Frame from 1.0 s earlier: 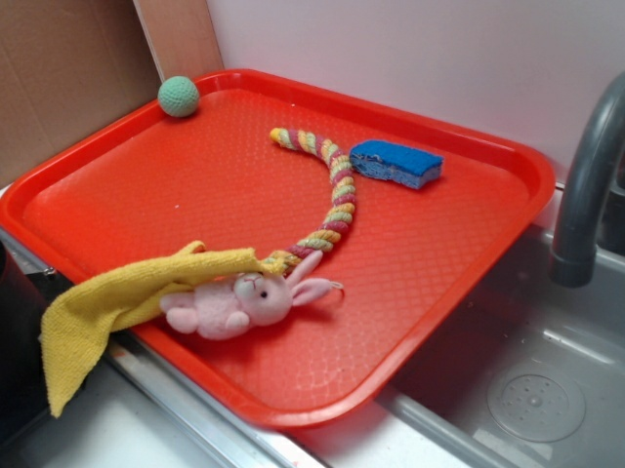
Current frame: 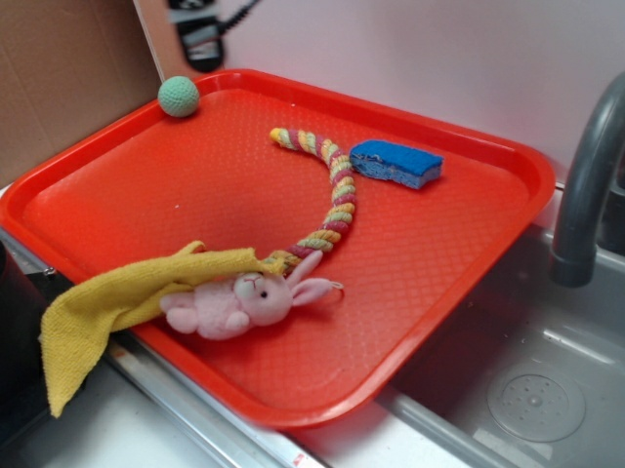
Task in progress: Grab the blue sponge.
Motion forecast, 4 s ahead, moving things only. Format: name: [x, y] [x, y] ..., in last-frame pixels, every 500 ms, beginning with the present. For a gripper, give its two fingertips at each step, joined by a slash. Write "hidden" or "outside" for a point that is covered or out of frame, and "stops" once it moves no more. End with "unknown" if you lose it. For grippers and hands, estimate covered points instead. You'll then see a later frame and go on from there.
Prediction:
blue sponge: [396, 164] [396, 164] [396, 164] [396, 164] [396, 165] [396, 166] [340, 135] [232, 49] [131, 8]
multicolored rope toy: [322, 203] [322, 203] [322, 203] [322, 203] [322, 203] [321, 204] [299, 208] [290, 211] [290, 211]
robot's right gripper: [214, 13]/[223, 55] [253, 14]/[255, 58] [304, 36]/[309, 89] [369, 91]/[369, 143] [399, 125]/[394, 173] [398, 143]/[391, 189] [346, 145]/[342, 179] [209, 36]/[225, 65] [54, 3]/[97, 10]

